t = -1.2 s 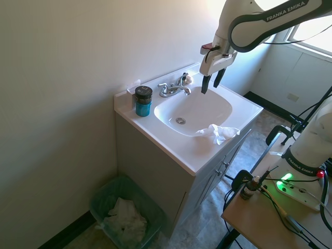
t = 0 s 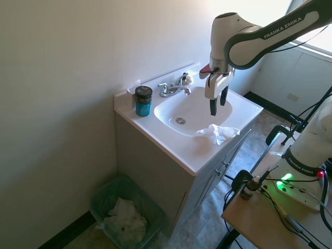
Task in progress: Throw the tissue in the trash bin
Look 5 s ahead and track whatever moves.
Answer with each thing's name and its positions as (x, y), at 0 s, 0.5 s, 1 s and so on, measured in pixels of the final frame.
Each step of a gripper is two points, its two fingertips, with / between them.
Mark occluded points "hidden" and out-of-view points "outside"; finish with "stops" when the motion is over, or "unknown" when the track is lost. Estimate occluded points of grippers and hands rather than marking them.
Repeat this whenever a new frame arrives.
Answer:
crumpled white tissue: (218, 133) (218, 133) (218, 133) (218, 132) (216, 132) (216, 122) (192, 127) (165, 137) (150, 152) (135, 167) (134, 195)
gripper: (222, 104)/(214, 114) (222, 118)/(214, 128) (221, 123)/(214, 134) (220, 126)/(213, 136) (217, 128)/(214, 133) (214, 121)/(213, 122) (197, 119)/(197, 119) (156, 135)/(156, 135) (129, 163)/(129, 163) (127, 165)/(127, 165) (129, 162)/(126, 167)

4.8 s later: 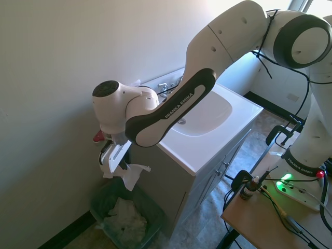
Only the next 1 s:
crumpled white tissue: (128, 174) (142, 224) (142, 224)
gripper: (128, 164)/(126, 166) (130, 158)/(125, 168) (137, 135)/(126, 151)

